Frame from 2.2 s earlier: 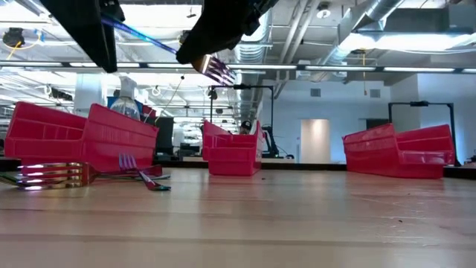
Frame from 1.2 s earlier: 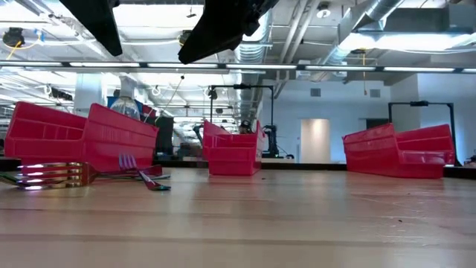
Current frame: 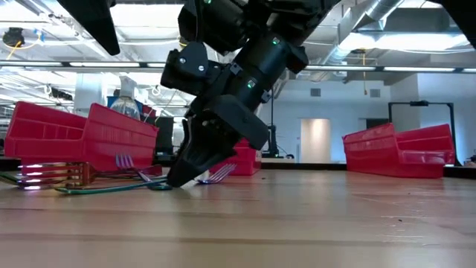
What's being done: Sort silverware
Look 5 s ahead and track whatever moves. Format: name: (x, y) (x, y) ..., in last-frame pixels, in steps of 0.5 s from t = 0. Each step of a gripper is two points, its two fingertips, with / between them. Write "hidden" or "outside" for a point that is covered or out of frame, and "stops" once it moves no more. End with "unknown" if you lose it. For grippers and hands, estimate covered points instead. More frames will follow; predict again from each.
iridescent fork: (149, 182) (208, 176) (210, 64) (211, 66) (211, 58) (208, 55) (201, 49) hidden (336, 183) stops
iridescent fork: (142, 174) (158, 172) stops
iridescent fork: (89, 174) (104, 172) stops
left gripper: (113, 55)/(118, 52) (112, 54)/(118, 51) (147, 47)/(151, 43) (150, 51)/(140, 48) (146, 76)/(152, 69) (148, 79)/(155, 73) (143, 75)/(147, 71) (94, 69)/(99, 66) (68, 66)/(74, 63) (76, 65)/(82, 62) (82, 65)/(88, 61)
right gripper: (174, 186)/(168, 180) (219, 176)/(213, 173) (218, 72)/(213, 67) (216, 74)/(211, 69) (208, 66)/(203, 59) (206, 63)/(201, 56) (217, 64)/(212, 52) (239, 51)/(236, 40) (278, 90)/(275, 67) (306, 152)/(299, 134) (310, 185)/(302, 179)

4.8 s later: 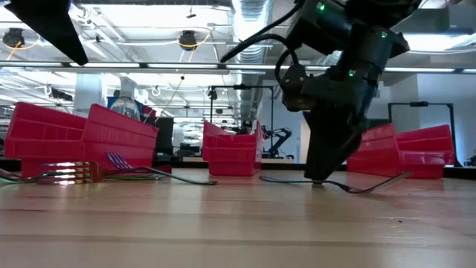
iridescent fork: (336, 183) (336, 183) (320, 181) (233, 109) hidden hidden hidden hidden hidden hidden hidden
iridescent fork: (160, 172) (160, 172) (160, 172) (160, 172) (160, 172) (160, 172) (160, 172) (160, 172) (160, 172) (167, 171) (171, 169)
iridescent fork: (102, 172) (102, 172) (102, 172) (102, 172) (102, 172) (102, 172) (102, 172) (102, 172) (102, 172) (102, 172) (121, 174)
left gripper: (82, 65)/(87, 61) (82, 65)/(88, 61) (79, 63)/(85, 59) (49, 48)/(55, 45) (29, 38)/(35, 34) (24, 35)/(30, 32) (20, 33)/(26, 30) (18, 32)/(25, 29) stops
right gripper: (316, 184)/(307, 177) (302, 186)/(295, 182) (292, 184)/(287, 180) (210, 106)/(206, 100) (149, 65)/(146, 56) (136, 81)/(130, 70) (122, 97)/(115, 85) (128, 126)/(122, 117) (140, 159)/(134, 154) (159, 176)/(153, 172) (165, 173)/(160, 169)

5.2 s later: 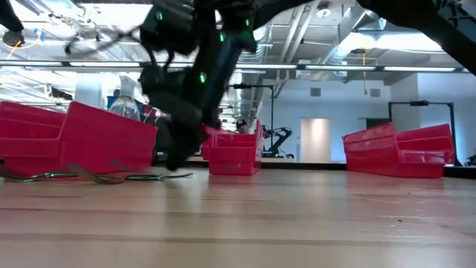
iridescent fork: (175, 165) (137, 100) (111, 77) (103, 89) (106, 109) hidden hidden hidden hidden hidden hidden
iridescent fork: (129, 176) (129, 176) (129, 176) (129, 176) (129, 176) (129, 176) (129, 176) (130, 176) (135, 176) (145, 177) (150, 179)
right gripper: (173, 170)/(167, 166) (132, 103)/(127, 98) (110, 74)/(106, 69) (109, 79)/(105, 73) (107, 84)/(101, 72) (102, 84)/(96, 67) (115, 132)/(110, 120) (120, 170)/(112, 164) (131, 184)/(124, 179) (135, 185)/(128, 182) (162, 186)/(154, 181)

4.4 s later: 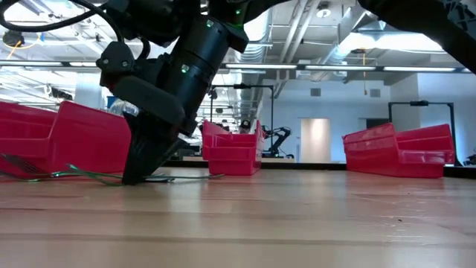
iridescent fork: (144, 177) (149, 179) (154, 180) (156, 180) (173, 180) (142, 81) (113, 69) hidden hidden hidden hidden
right gripper: (129, 185)/(123, 182) (157, 186)/(148, 181) (184, 186)/(174, 181) (172, 189)/(161, 182) (172, 188)/(164, 183) (134, 74)/(130, 68) (114, 58)/(111, 52) (117, 91)/(112, 83) (110, 81)/(103, 69) (100, 112)/(94, 101) (97, 175)/(90, 171)

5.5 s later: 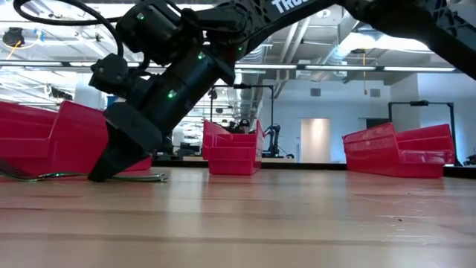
iridescent fork: (79, 173) (79, 173) (134, 129) (135, 76) (103, 14) (76, 54) (100, 83) hidden hidden hidden hidden
right gripper: (97, 182)/(88, 177) (100, 182)/(94, 176) (152, 132)/(147, 127) (138, 81)/(134, 74) (100, 16)/(97, 11) (77, 48)/(74, 42) (98, 90)/(94, 84) (84, 82)/(77, 72) (65, 80)/(57, 69) (83, 137)/(75, 130) (84, 181)/(77, 176)

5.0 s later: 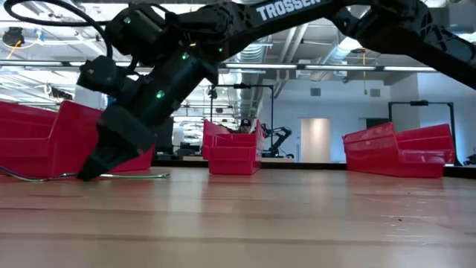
iridescent fork: (80, 175) (80, 175) (104, 136) (112, 79) (99, 43) (108, 68) (109, 85) (110, 91) (110, 92) hidden hidden
right gripper: (84, 181)/(77, 176) (102, 180)/(94, 176) (121, 141)/(116, 136) (120, 83)/(116, 77) (98, 44)/(95, 38) (111, 69)/(109, 64) (114, 86)/(111, 81) (114, 94)/(109, 87) (98, 86)/(98, 74) (76, 72)/(83, 52) outside

